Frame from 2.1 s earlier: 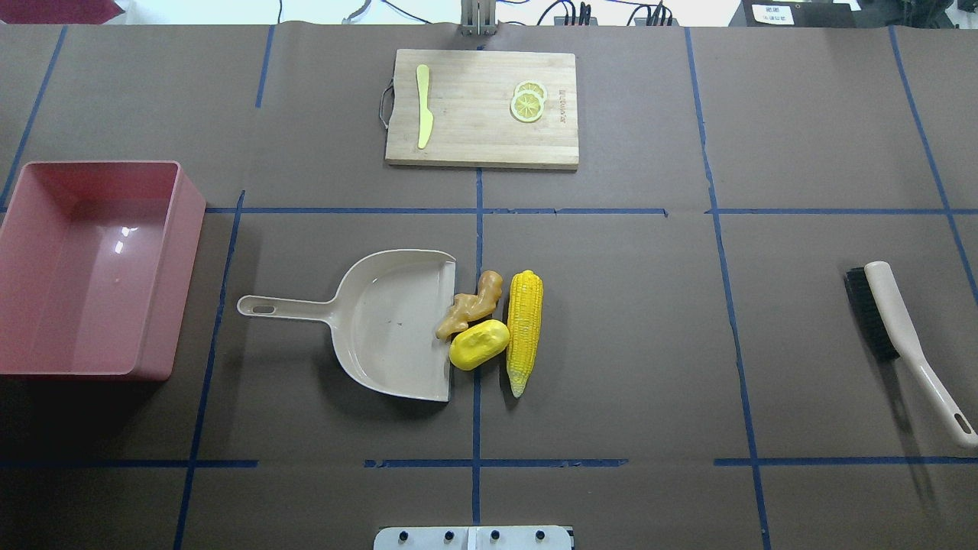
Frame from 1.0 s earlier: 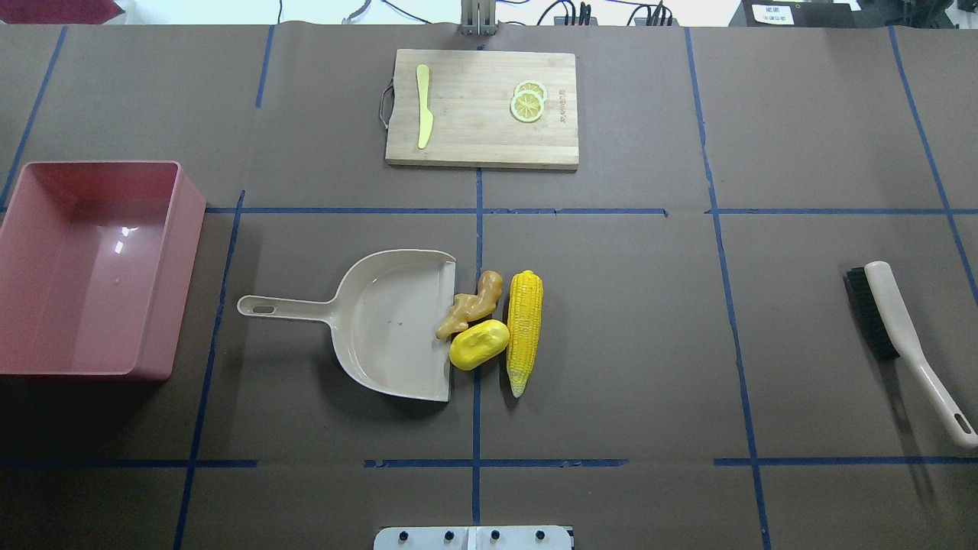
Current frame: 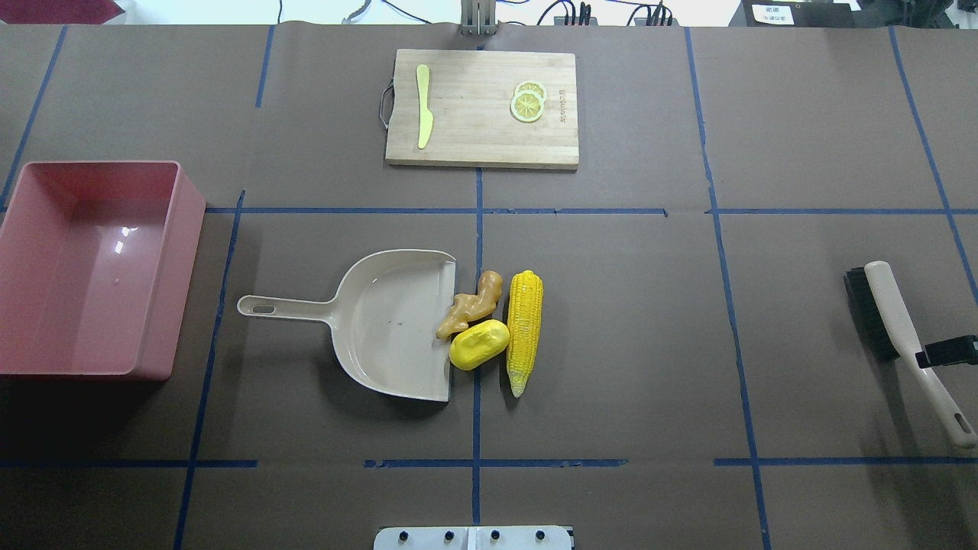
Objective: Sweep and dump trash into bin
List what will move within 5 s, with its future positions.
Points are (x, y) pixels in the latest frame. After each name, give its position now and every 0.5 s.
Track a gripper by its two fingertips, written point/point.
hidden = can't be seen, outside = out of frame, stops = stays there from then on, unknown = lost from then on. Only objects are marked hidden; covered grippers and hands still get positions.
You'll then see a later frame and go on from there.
beige hand brush with black bristles: (900, 339) (900, 339) (900, 339) (897, 336) (883, 321) (871, 310) (866, 306) (860, 303) stops
robot's left gripper: outside outside outside outside outside (51, 148)/(73, 195) (210, 216)/(215, 269) (293, 268)/(291, 326) (301, 272)/(293, 330) (303, 281)/(295, 337) (313, 296)/(306, 352)
robot's right gripper: (920, 357)/(976, 353) (900, 378)/(954, 373) (896, 390)/(927, 385) (899, 389)/(913, 387) (885, 369)/(899, 368) (868, 358)/(882, 357) (858, 352)/(872, 351) stops

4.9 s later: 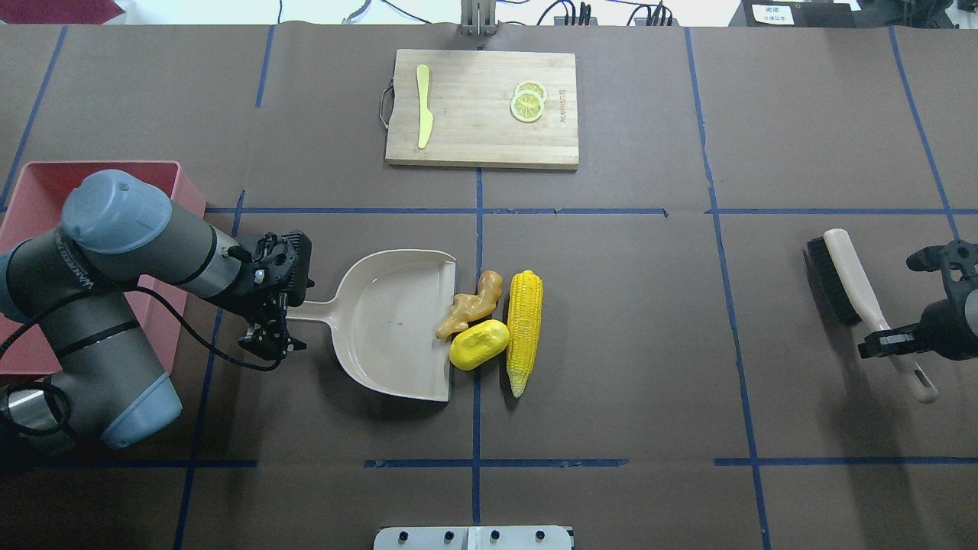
beige dustpan: (385, 322) (385, 322) (390, 319) (392, 304) (386, 298) (382, 297) (379, 308) (384, 321) (391, 318) stops
beige hand brush with black bristles: (859, 301) (860, 302) (862, 302) (862, 302) (861, 302) (857, 302) (844, 305) (795, 312) (750, 322) (685, 326) (624, 337)
ginger root: (472, 306) (472, 306) (472, 304) (465, 276) (466, 283) stops
yellow oval potato: (478, 344) (478, 344) (479, 342) (499, 315) stops
yellow corn cob: (524, 330) (524, 330) (525, 330) (553, 332) (604, 335) (613, 336) (606, 335) (613, 335) (609, 335) (608, 335) (586, 339)
robot's left gripper: (311, 292)/(303, 348) (334, 299)/(329, 350) (339, 299)/(337, 339) (337, 305)/(337, 324) (332, 298)/(331, 317) (326, 295)/(326, 314) (320, 300)/(318, 321) (326, 311)/(323, 332) (332, 312)/(332, 332) stops
robot's right gripper: (859, 351)/(873, 350) (860, 352)/(874, 351) (861, 352)/(875, 351) (861, 352)/(875, 351) (861, 353)/(875, 351) (857, 353)/(871, 351) (846, 354)/(860, 353) (795, 360)/(809, 360) (738, 371)/(752, 372) (674, 373)/(689, 375) (613, 386)/(629, 388)

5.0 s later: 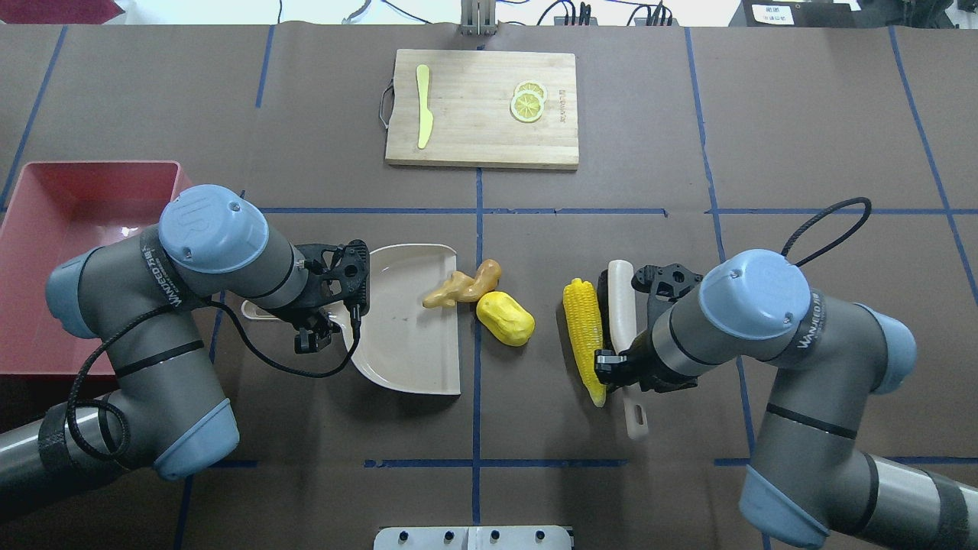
beige hand brush with black bristles: (622, 338) (581, 343) (548, 340) (520, 334) (490, 326) (463, 321) (446, 328) (437, 329) (432, 330) (442, 328) (476, 305)
ginger root: (465, 286) (465, 286) (463, 284) (455, 279) (442, 266) (422, 270) (408, 276) stops
yellow oval potato: (504, 318) (502, 319) (483, 327) (458, 328) (431, 332) (408, 340) (391, 351) stops
yellow corn cob: (585, 339) (551, 339) (520, 339) (495, 338) (468, 338) (447, 338) (430, 343) (426, 345) (425, 345) (427, 344) (431, 340)
robot's right gripper: (611, 386)/(626, 388) (568, 391)/(584, 394) (536, 388)/(551, 390) (503, 379)/(518, 381) (477, 371)/(493, 374) (446, 365)/(462, 368) (431, 372)/(447, 375) (420, 377)/(436, 380) (411, 375)/(427, 377) (419, 378)/(436, 380) (459, 346)/(476, 349)

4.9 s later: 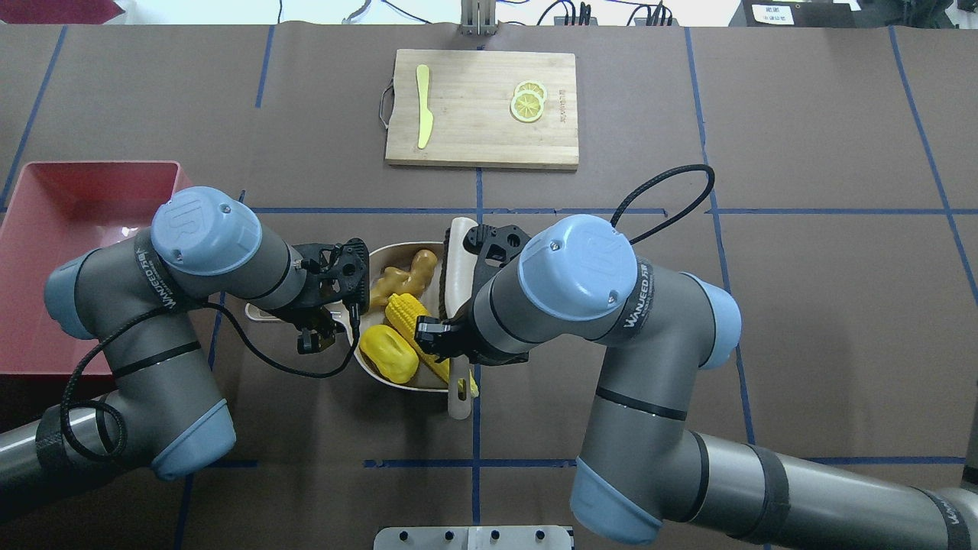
beige dustpan: (397, 315) (403, 309) (401, 292) (392, 270) (328, 235) (214, 195) (120, 168) (38, 151) (4, 163) (0, 179) (0, 188)
beige hand brush with black bristles: (457, 310) (538, 290) (587, 289) (622, 289) (623, 281) stops
ginger root: (402, 280) (405, 274) (401, 259) (391, 239) (328, 205) (216, 166) (120, 137) (39, 116) (9, 121) (17, 141) (64, 183)
yellow oval potato: (388, 353) (396, 347) (400, 331) (395, 312) (329, 278) (213, 239) (112, 213) (26, 199) (0, 205) hidden (27, 281)
yellow corn cob: (429, 342) (436, 333) (441, 313) (438, 290) (372, 252) (258, 211) (157, 189) (70, 176) (27, 194) (30, 222) (94, 251)
robot's left gripper: (340, 312)/(340, 333) (345, 310)/(347, 331) (352, 308)/(356, 328) (333, 284)/(338, 303) (264, 248)/(269, 267) (158, 228)/(162, 247) (55, 189)/(59, 209) outside outside outside outside
robot's right gripper: (441, 355)/(458, 358) (526, 339)/(543, 340) (591, 339)/(608, 338) (617, 341)/(634, 340) (616, 329)/(633, 329) stops

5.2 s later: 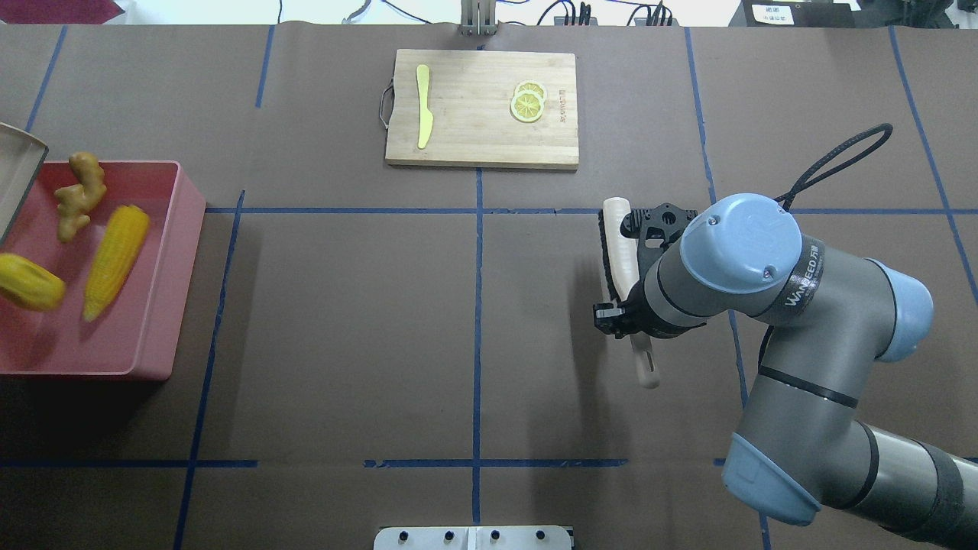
beige dustpan: (0, 191) (0, 187) (4, 178) (42, 141) (142, 161) (252, 224) (318, 267) (367, 302) (406, 330) stops
ginger root: (80, 196) (112, 226) stops
yellow oval potato: (27, 281) (58, 280) stops
yellow corn cob: (115, 260) (149, 265) (153, 266) (153, 266) (153, 266) (153, 266) hidden hidden hidden hidden hidden
robot's left gripper: outside outside outside outside (66, 175)/(67, 198) (218, 248)/(217, 270) (310, 297)/(308, 318) (347, 315)/(345, 336) (350, 322)/(348, 342) (349, 322)/(347, 343) (343, 295)/(339, 344)

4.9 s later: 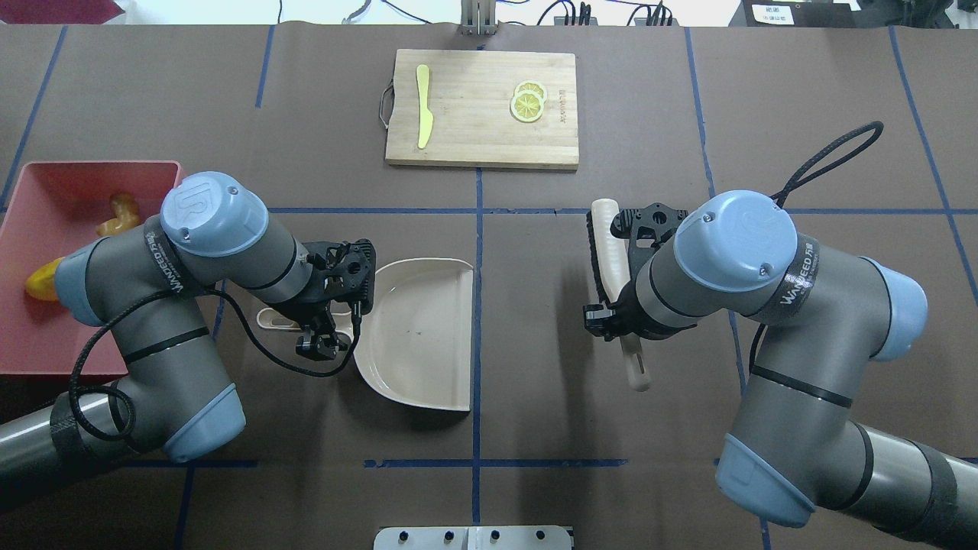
beige hand brush with black bristles: (614, 283) (617, 281) (633, 270) (676, 252) (737, 235) (818, 225) (932, 243) (970, 268) (949, 287) (932, 308) (922, 319)
robot's left gripper: (346, 307)/(343, 348) (313, 246)/(313, 303) (216, 188)/(226, 243) (48, 156)/(85, 200) outside outside outside stops
robot's right gripper: (606, 335)/(622, 334) (607, 334)/(624, 334) (623, 322)/(640, 322) (667, 306)/(684, 305) (722, 289)/(739, 287) (821, 275)/(837, 271) (943, 294)/(959, 290) outside (951, 334)/(967, 334) (927, 356)/(942, 356) (926, 365)/(941, 365)

